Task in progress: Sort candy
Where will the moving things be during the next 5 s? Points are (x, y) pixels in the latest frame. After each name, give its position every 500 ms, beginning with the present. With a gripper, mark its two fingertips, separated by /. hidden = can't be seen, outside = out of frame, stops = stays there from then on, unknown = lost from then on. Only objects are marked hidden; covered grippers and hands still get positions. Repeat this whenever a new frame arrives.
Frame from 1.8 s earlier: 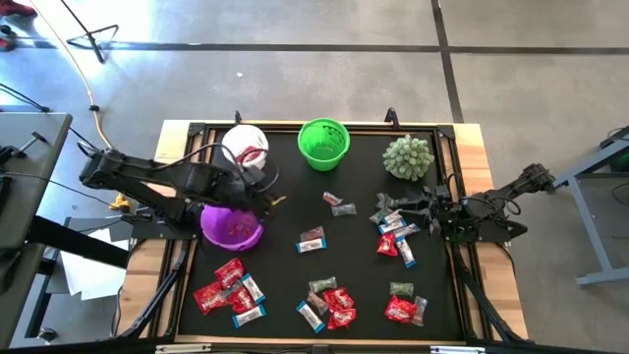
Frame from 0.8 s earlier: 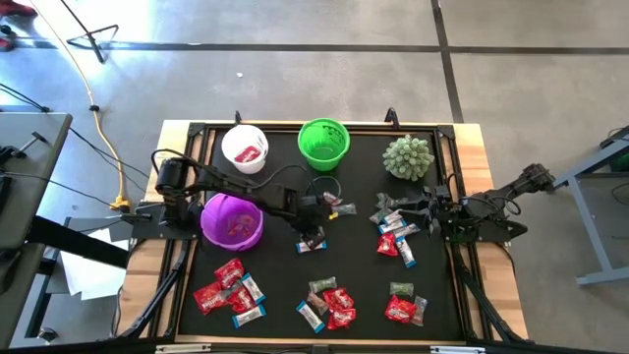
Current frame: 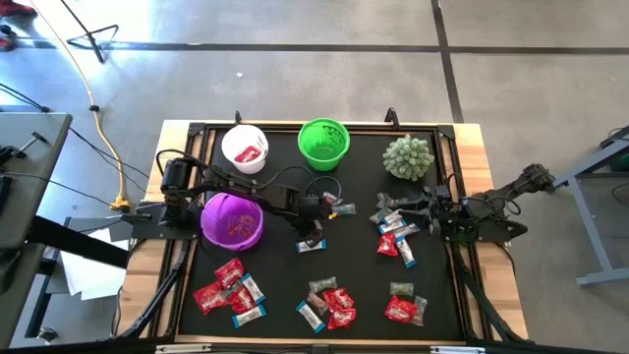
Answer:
brown wrapped candy: (313, 231) (308, 220) (281, 220) (255, 220) (239, 221) stops
left gripper: (313, 236)/(313, 227) (307, 224)/(309, 216) (279, 225)/(284, 215) (251, 225)/(259, 214) (251, 221)/(261, 209) (295, 209)/(302, 196) (329, 200)/(333, 187) (321, 200)/(326, 185) (315, 200)/(322, 185) (318, 203)/(325, 187) (322, 205)/(329, 189)

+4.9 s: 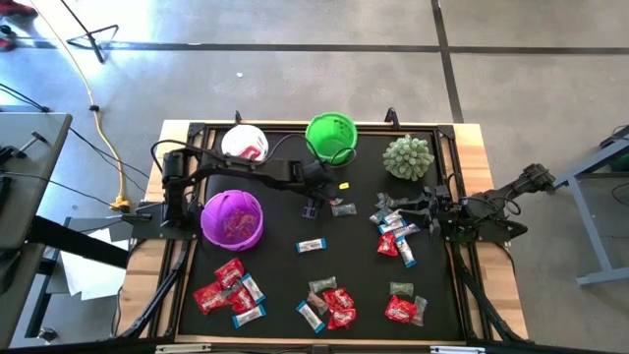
pinkish wrapped candy: (332, 199) (332, 199) hidden hidden hidden hidden (319, 196) (276, 203) (240, 219) stops
left gripper: (321, 205)/(328, 189) (323, 206)/(330, 190) (326, 207)/(333, 192) (327, 206)/(333, 193) (328, 204)/(332, 194) (329, 202)/(332, 194) (316, 200)/(319, 192) (273, 206)/(277, 199) (242, 221)/(248, 213) (256, 221)/(264, 208) (302, 216)/(307, 201)

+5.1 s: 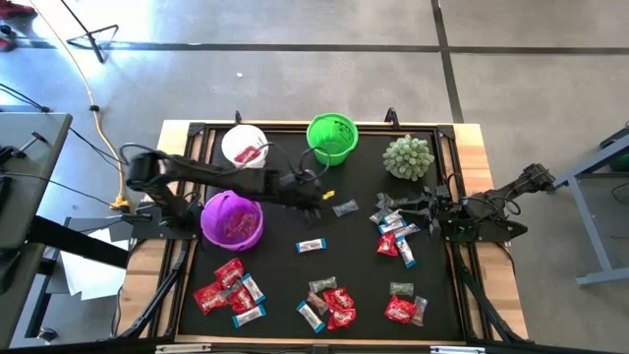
grey wrapped candy: (345, 207) (345, 207) (345, 207) (345, 208) (345, 208) (345, 209) (344, 209) (343, 210) (337, 209) (300, 206) (241, 228)
left gripper: (313, 215)/(316, 200) (333, 215)/(331, 200) (338, 215)/(334, 201) (339, 215)/(335, 202) (339, 215)/(336, 203) (338, 215)/(336, 204) (338, 215)/(336, 206) (337, 216)/(334, 208) (330, 215)/(328, 207) (294, 211)/(293, 204) (236, 230)/(241, 224)

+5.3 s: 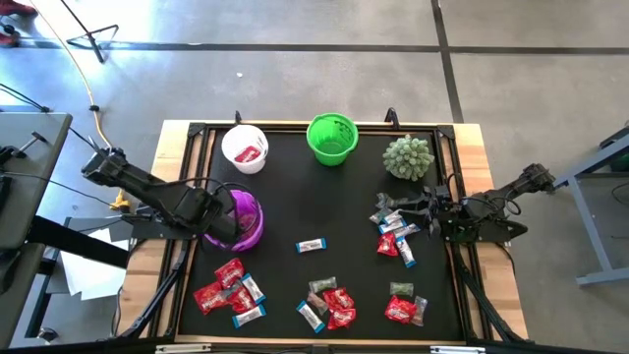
blue and white candy bar: (311, 245) (311, 245) (311, 245) (311, 245) (311, 245) (311, 245) (311, 245) (311, 245) (311, 245) (312, 244) (326, 204)
left gripper: (229, 233)/(236, 226) (224, 254)/(237, 244) (221, 281)/(235, 271) (219, 307)/(232, 298) (242, 301)/(255, 290) (284, 285)/(293, 271) (306, 265)/(311, 249) (310, 253)/(311, 237) (310, 251)/(311, 239) (311, 248)/(311, 240) (324, 208)/(324, 200)

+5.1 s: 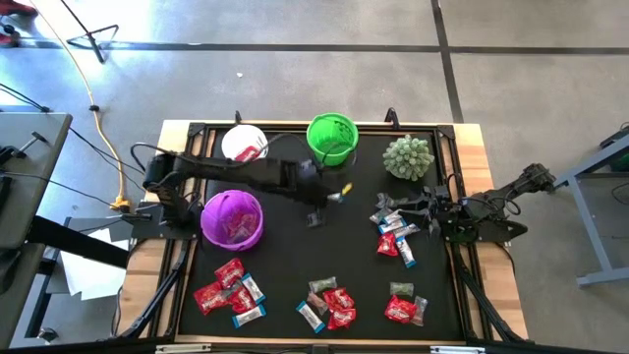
blue and white candy bar: (328, 198) (334, 139) (334, 133) (331, 147) stops
left gripper: (325, 202)/(325, 194) (332, 144)/(330, 136) (334, 132)/(330, 121) (329, 149)/(326, 133) (310, 192)/(314, 176) (283, 247)/(292, 233) (246, 290)/(259, 280) (230, 300)/(243, 290) (218, 303)/(232, 293) (207, 306)/(220, 295) (207, 306)/(218, 296)

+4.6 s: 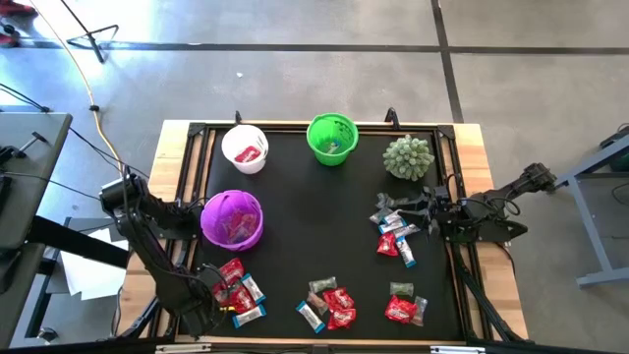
red candy packet: (210, 297) (213, 297) (215, 298) (220, 293) (227, 284) (253, 239) (268, 175) (261, 144) (254, 141) (252, 145) hidden
left gripper: (204, 307)/(218, 296) (207, 306)/(218, 296) (210, 306)/(218, 297) (214, 300)/(220, 294) (217, 292)/(223, 286) (242, 247)/(247, 240) (261, 182)/(263, 174) (259, 146)/(256, 139) (254, 139)/(249, 132) (255, 141)/(245, 132) (260, 152)/(251, 140)

